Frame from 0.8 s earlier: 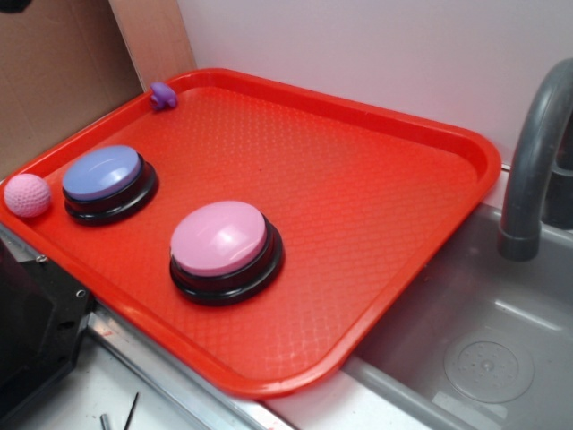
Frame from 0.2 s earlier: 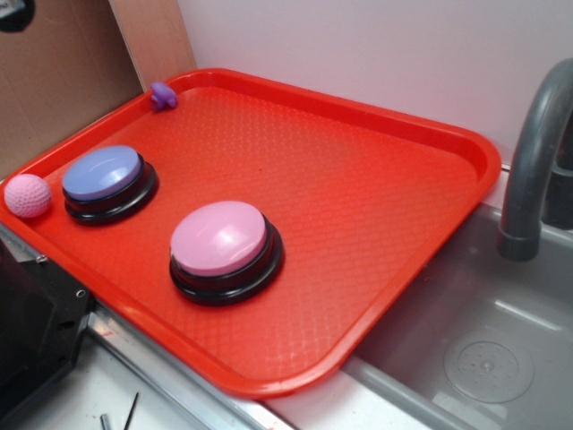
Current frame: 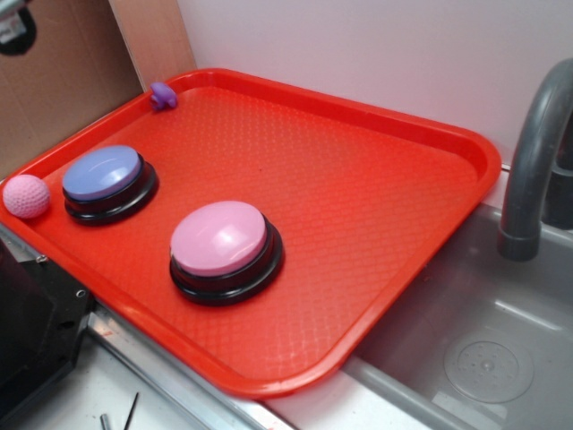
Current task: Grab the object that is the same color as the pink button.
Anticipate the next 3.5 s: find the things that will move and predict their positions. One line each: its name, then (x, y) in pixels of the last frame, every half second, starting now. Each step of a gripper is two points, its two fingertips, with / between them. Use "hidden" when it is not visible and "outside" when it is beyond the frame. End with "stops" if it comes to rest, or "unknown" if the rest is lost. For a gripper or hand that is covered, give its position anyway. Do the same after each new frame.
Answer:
pink golf ball: (26, 196) (26, 196) (26, 196) (26, 196) (27, 196) (27, 197) (15, 176) (13, 117)
robot's right gripper: outside/(27, 36) (3, 60)/(19, 97) outside/(11, 146) (21, 141)/(34, 181) (23, 170)/(41, 210) (25, 182)/(40, 213) (16, 177)/(29, 199) (13, 108)/(32, 119)

